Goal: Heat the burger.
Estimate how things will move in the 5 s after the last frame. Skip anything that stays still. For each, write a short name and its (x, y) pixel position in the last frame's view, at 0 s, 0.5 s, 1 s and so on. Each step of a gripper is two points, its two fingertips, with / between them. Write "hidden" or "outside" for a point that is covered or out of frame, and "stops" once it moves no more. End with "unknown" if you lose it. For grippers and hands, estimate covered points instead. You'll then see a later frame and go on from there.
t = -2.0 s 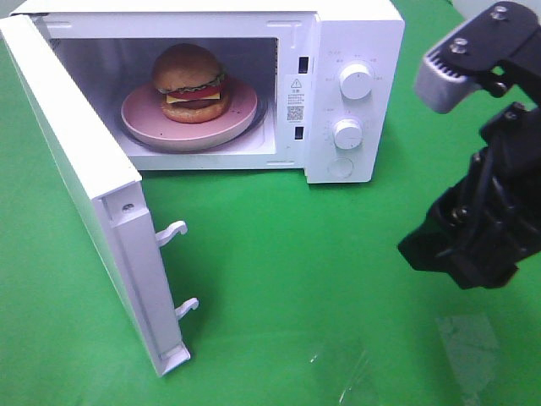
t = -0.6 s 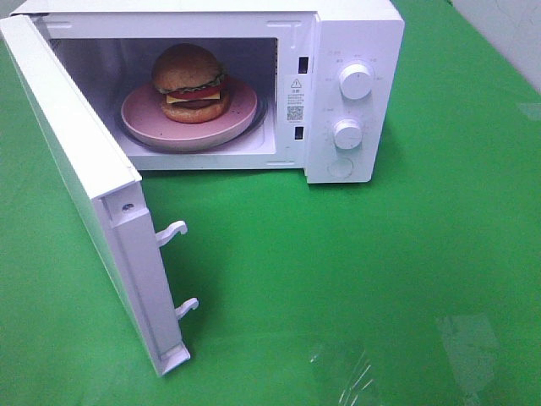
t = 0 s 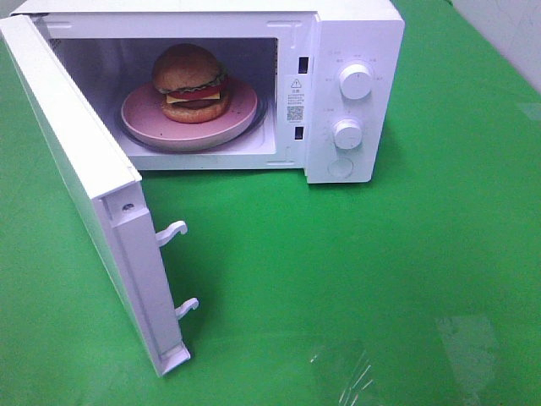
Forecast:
white microwave door: (93, 184) (93, 184) (93, 184) (93, 184) (93, 184) (93, 184) (93, 184) (93, 184) (93, 184) (121, 168) (142, 143)
left gripper: outside outside outside outside outside outside outside outside (35, 152)/(42, 192) (90, 170)/(101, 208) (137, 138)/(155, 168)

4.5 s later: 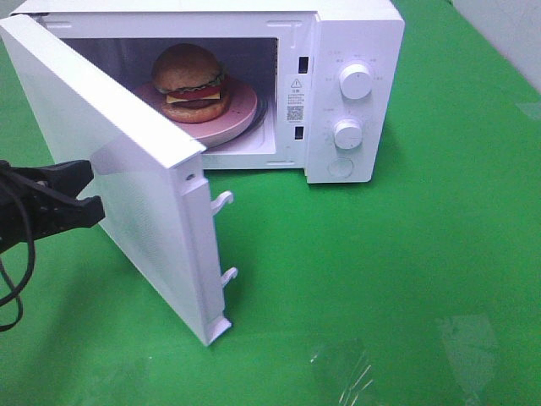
white microwave door: (121, 168) (142, 143) (164, 118) (172, 104) stops
left gripper: (90, 170)/(101, 208) (137, 138)/(155, 168) (185, 107)/(209, 128) (236, 101)/(262, 118) (265, 115)/(290, 133) (277, 129)/(299, 151) outside outside outside outside outside

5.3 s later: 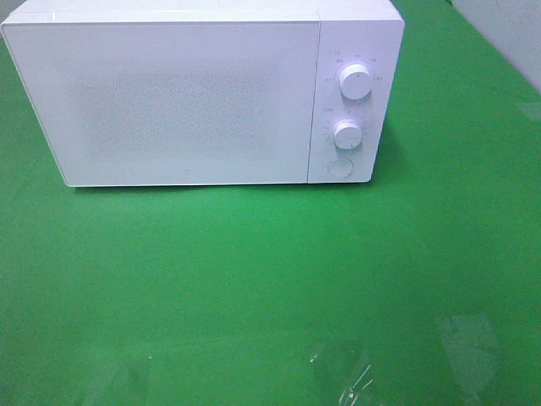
right gripper: outside outside outside outside outside outside outside outside outside (470, 106)/(528, 117) (413, 140)/(478, 152)

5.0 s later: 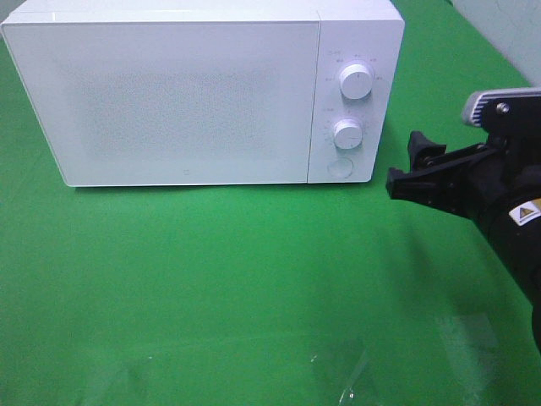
right gripper: (413, 140)/(478, 152) (355, 165)/(426, 169) (329, 155)/(393, 157) (325, 131)/(382, 134) (318, 129)/(375, 133) (315, 132)/(373, 134) (318, 134)/(371, 135) (332, 133)/(363, 135) (334, 130)/(361, 139) (345, 121)/(350, 149) (349, 121)/(346, 149)

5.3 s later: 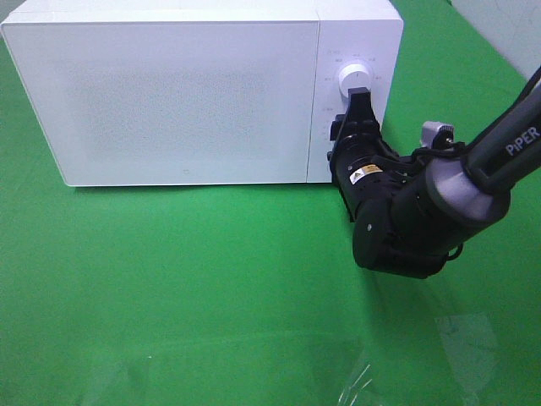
right gripper: (349, 121)/(346, 149) (343, 117)/(348, 154) (331, 116)/(349, 154) (318, 116)/(349, 154) (314, 173)/(341, 153) (352, 207)/(389, 172) (447, 245)/(505, 204) outside outside outside outside

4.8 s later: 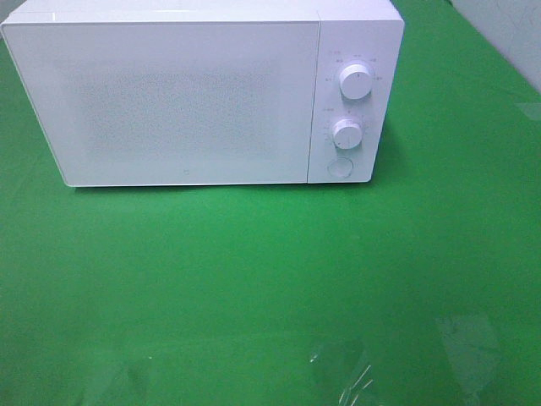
right gripper: outside outside outside outside (486, 109)/(538, 110) (451, 137)/(518, 146) (385, 152)/(455, 158) (350, 165)/(412, 181) (362, 173)/(397, 220) (360, 194)/(378, 250) (353, 213)/(366, 266)

